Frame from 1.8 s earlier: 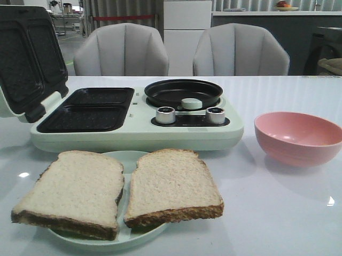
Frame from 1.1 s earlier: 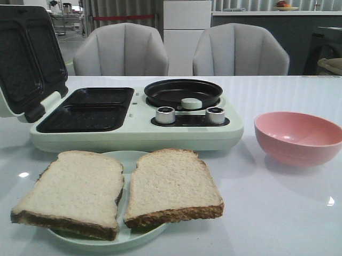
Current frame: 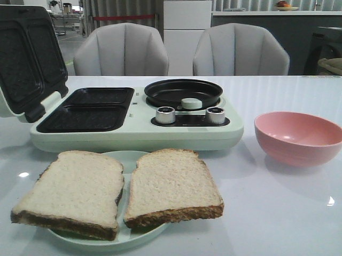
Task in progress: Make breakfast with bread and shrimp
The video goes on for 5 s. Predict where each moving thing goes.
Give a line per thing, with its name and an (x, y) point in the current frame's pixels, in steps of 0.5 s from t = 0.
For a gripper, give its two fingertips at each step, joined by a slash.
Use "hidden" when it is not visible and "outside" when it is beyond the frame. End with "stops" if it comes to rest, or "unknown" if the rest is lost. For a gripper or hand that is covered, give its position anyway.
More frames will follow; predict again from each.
pale bread slice with dark crust: (74, 193) (74, 193) (74, 193) (74, 193) (74, 193) (74, 193) (80, 192) (79, 185) (75, 129) (82, 44) (96, 38)
robot's left gripper: outside outside outside outside (20, 169)/outside (48, 194)/(11, 245) (54, 204)/(36, 230) (35, 195)/(27, 208) (34, 132)/(27, 145) (50, 23)/(49, 34) (74, 35)/(74, 43)

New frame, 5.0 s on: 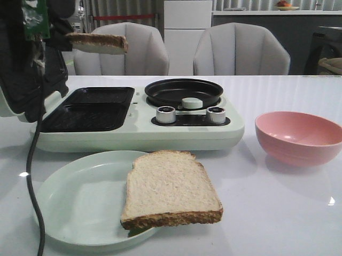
pale bread slice with dark crust: (97, 43) (108, 86) (105, 89) (102, 91) stops
robot's left gripper: (76, 40)/(75, 48) (96, 86)/(95, 93) (80, 94)/(80, 100) (86, 91)/(85, 105) (77, 80)/(80, 105) (60, 8)/(76, 32) outside outside outside stops

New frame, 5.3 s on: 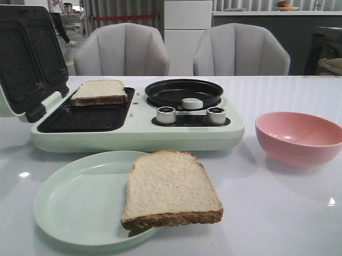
bread slice with brown crust: (170, 189) (170, 189) (170, 189) (170, 189) (170, 189) (170, 189) (167, 189) (154, 138) (115, 62) (80, 68) (75, 92)
robot's right gripper: outside outside (281, 129)/(316, 143) (219, 161)/(245, 179) (205, 177)/(230, 195) (186, 183)/(208, 204) (184, 184)/(195, 196) (176, 118)/(186, 132) (123, 29)/(134, 42) (85, 52)/(98, 62) (77, 65)/(95, 78)

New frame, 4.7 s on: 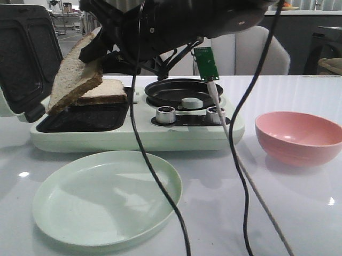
bread slice with brown crust: (75, 75) (75, 100) (75, 119) stops
robot's right gripper: (81, 57)/(94, 68) (75, 62)/(102, 81) (88, 43)/(121, 62) (185, 4)/(217, 22) outside outside outside outside stops

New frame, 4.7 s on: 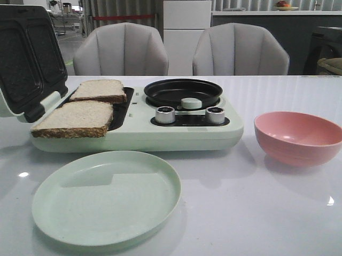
mint green sandwich maker lid: (28, 62) (28, 62) (28, 62) (32, 64) (54, 76) (77, 89) (87, 94) stops
robot's left gripper: outside outside outside outside (36, 18)/(40, 1) (101, 62)/(117, 52) (106, 64)/(123, 55) (80, 24)/(97, 20) outside outside outside

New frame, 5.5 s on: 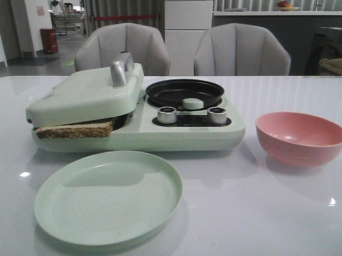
pink bowl: (299, 138) (299, 138) (299, 138) (299, 138) (299, 138) (299, 138) (299, 138) (299, 138) (298, 135) (298, 132) (277, 56)
robot's right gripper: outside outside outside outside outside outside (324, 79)/outside (324, 112)/outside (321, 142)/outside (328, 136)/(339, 137) (299, 57)/(310, 58)

